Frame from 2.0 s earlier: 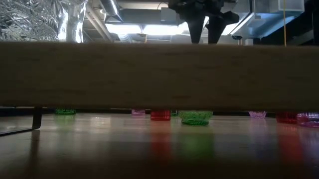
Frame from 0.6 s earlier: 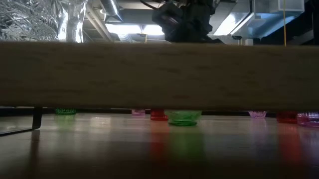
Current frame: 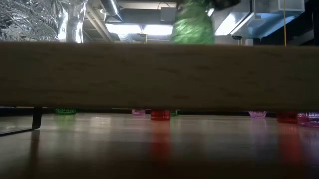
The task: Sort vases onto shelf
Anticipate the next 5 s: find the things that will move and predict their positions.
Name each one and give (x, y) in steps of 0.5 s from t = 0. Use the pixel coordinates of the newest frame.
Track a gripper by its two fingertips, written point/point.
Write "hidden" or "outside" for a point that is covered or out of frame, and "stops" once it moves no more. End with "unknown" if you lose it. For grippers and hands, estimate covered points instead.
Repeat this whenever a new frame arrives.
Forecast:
round green glass vase: (193, 28) (267, 8) (299, 12) hidden hidden hidden hidden hidden hidden hidden hidden

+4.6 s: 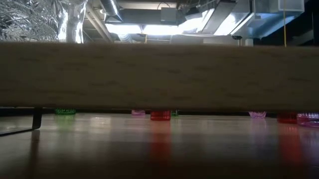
red ribbed glass vase: (160, 95) (160, 95) (160, 95) (160, 95) (160, 95) (160, 95) (160, 95) hidden hidden (243, 0) (291, 4)
black robot gripper: outside outside outside outside (157, 56)/(166, 57) (156, 71)/(167, 72) (162, 71)/(171, 71) (171, 61)/(180, 62) outside outside outside

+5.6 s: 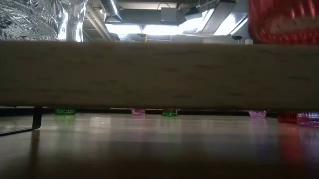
red ribbed glass vase: (288, 5) (301, 10) (303, 10) (300, 10) (294, 10) stops
black robot gripper: outside outside outside outside outside outside (163, 52)/(171, 54) (163, 57)/(173, 59) (163, 66)/(176, 67) (163, 74)/(179, 75) (164, 83)/(178, 83)

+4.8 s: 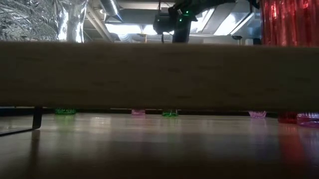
slim green glass vase: (170, 98) (169, 98) (168, 98) (168, 98) (168, 98) (167, 98) (165, 98) hidden hidden hidden (235, 7)
black robot gripper: (164, 79)/(179, 80) (164, 85)/(175, 86) (164, 83)/(174, 83) (163, 79)/(177, 80) (163, 82)/(177, 82) (163, 87)/(174, 87) (163, 89)/(171, 89) (167, 75)/(176, 75) (170, 61)/(180, 62) outside outside

